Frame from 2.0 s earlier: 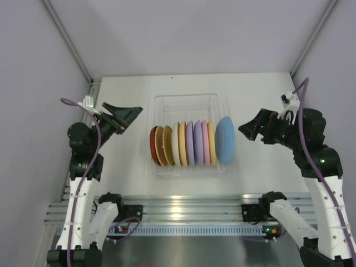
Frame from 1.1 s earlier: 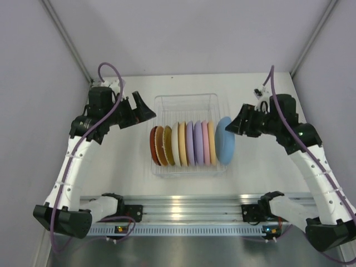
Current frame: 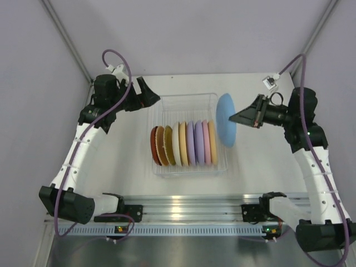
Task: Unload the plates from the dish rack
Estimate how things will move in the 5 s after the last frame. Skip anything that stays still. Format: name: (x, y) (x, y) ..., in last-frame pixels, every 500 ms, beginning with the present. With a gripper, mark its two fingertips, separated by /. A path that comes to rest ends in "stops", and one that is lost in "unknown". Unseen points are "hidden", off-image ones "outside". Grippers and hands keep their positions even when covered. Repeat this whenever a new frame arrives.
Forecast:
blue plate: (226, 120) (280, 105) (270, 133) (263, 132) stops
yellow plate: (212, 142) (212, 142) (212, 142) (212, 142) (212, 142) (213, 142) (213, 140) (214, 117) (237, 102) (259, 122) (267, 127)
robot's left gripper: (143, 101)/(159, 97) (164, 106)/(170, 96) (141, 91)/(157, 84) (126, 120)/(139, 108) (124, 115)/(139, 104) (129, 115)/(144, 106) stops
robot's right gripper: (230, 117)/(230, 117) (272, 108)/(272, 108) (255, 130)/(255, 130) (240, 125)/(251, 125) (217, 121)/(229, 119) (210, 132)/(215, 132) (210, 135)/(210, 135) (213, 114)/(213, 114) (247, 79)/(248, 80) (257, 127)/(257, 127) (251, 116)/(252, 116)

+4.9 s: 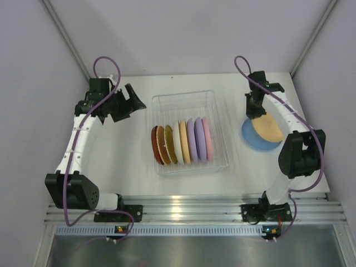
yellow plate: (268, 126) (262, 129) (263, 132) stops
pink plate: (207, 139) (207, 139) (207, 139) (207, 139) (207, 139) (207, 139) (207, 137) (214, 121) (234, 94) (274, 117) (265, 129)
robot's right gripper: (252, 118)/(252, 118) (249, 119)/(250, 119) (233, 106)/(244, 106) (209, 126)/(215, 126) (204, 129)/(209, 128) (204, 129)/(207, 129) (203, 133)/(203, 133) (206, 119)/(206, 119) (233, 93)/(233, 93) (264, 103)/(264, 103) (249, 125)/(252, 125)

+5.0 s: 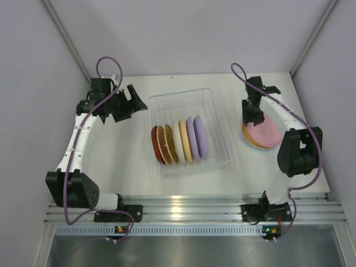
purple plate: (201, 137) (201, 137) (201, 137) (201, 137) (201, 127) (245, 93) (268, 123) (263, 129) stops
robot's right gripper: (247, 125)/(253, 125) (223, 111)/(233, 111) (202, 125)/(207, 124) (198, 132)/(199, 132) (199, 127)/(199, 127) (233, 91)/(233, 91) (255, 115)/(255, 115) (239, 115)/(251, 115) (196, 122)/(204, 120) (189, 131)/(195, 130) (189, 134)/(190, 134)

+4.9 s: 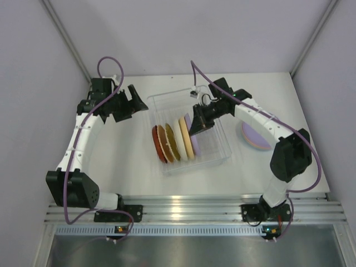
purple plate: (192, 135) (199, 110) (242, 119) (263, 128) stops
yellow plate: (186, 138) (186, 138) (186, 138) (186, 138) (186, 138) (186, 138) (186, 137) (188, 119) (231, 88) (262, 118) (266, 127)
robot's right gripper: (189, 135)/(189, 135) (199, 111)/(199, 111) (243, 98)/(243, 98) (245, 115)/(257, 115) (199, 116)/(207, 114) (185, 127)/(191, 125) (183, 133)/(185, 133) (186, 126)/(187, 126) (230, 80)/(230, 80) (254, 116)/(254, 116) (230, 110)/(241, 110)

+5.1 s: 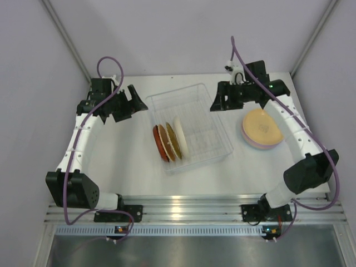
cream plate: (181, 138) (181, 138) (181, 138) (181, 138) (188, 125) (208, 92) (252, 106) (265, 121) (265, 125) stops
robot's right gripper: (211, 110)/(221, 109) (182, 127)/(189, 125) (177, 134)/(181, 133) (178, 135)/(180, 135) (179, 137)/(179, 137) (201, 97)/(201, 97) (245, 87)/(245, 87) (247, 116)/(257, 117) (190, 124)/(198, 122) (166, 134)/(175, 129) (173, 139)/(176, 136)

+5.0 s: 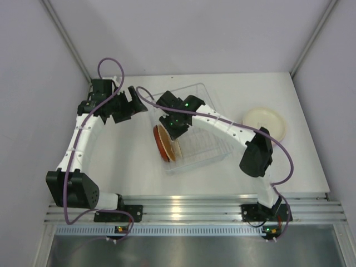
yellow-green woven plate: (176, 141) (180, 137) (206, 119) (252, 106) (264, 124) stops
brown woven plate: (167, 143) (172, 140) (176, 139) (179, 138) stops
red-brown plate: (161, 144) (167, 142) (172, 141) (176, 140) stops
white wire dish rack: (188, 128) (186, 124) (190, 122) (194, 120) stops
robot's right gripper: (173, 139)/(176, 136) (174, 133)/(175, 133) (192, 111)/(193, 111) (251, 104)/(251, 104) (259, 118)/(259, 118) (243, 115)/(257, 113) (185, 128)/(197, 122) (182, 145)/(191, 137) (188, 148)/(197, 139) (190, 140)/(200, 131) (185, 139)/(194, 132)

